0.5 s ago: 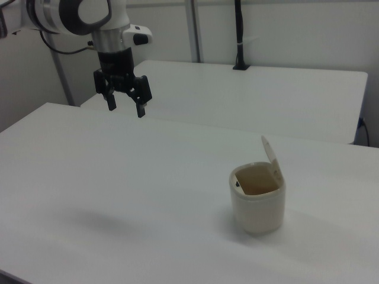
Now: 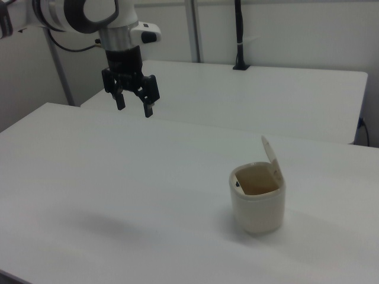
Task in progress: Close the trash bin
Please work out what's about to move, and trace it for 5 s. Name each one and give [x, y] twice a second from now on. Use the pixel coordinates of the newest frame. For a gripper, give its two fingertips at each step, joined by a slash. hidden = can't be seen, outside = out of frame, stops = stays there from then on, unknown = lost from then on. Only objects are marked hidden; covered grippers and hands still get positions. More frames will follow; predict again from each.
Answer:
cream trash bin lid: [272, 160] [272, 160] [272, 160] [272, 160] [272, 160] [272, 161] [270, 161] [268, 163] [263, 169] [259, 175] [257, 178]
gripper: [149, 116]/[124, 109] [145, 116]/[130, 112] [161, 113]/[158, 112] [219, 112]/[217, 110] [267, 113]/[266, 112] [272, 133]/[271, 132] [278, 143]/[277, 142] [267, 154]/[266, 153] [252, 176]/[251, 176] [252, 176]/[251, 175] [248, 156]/[244, 153]

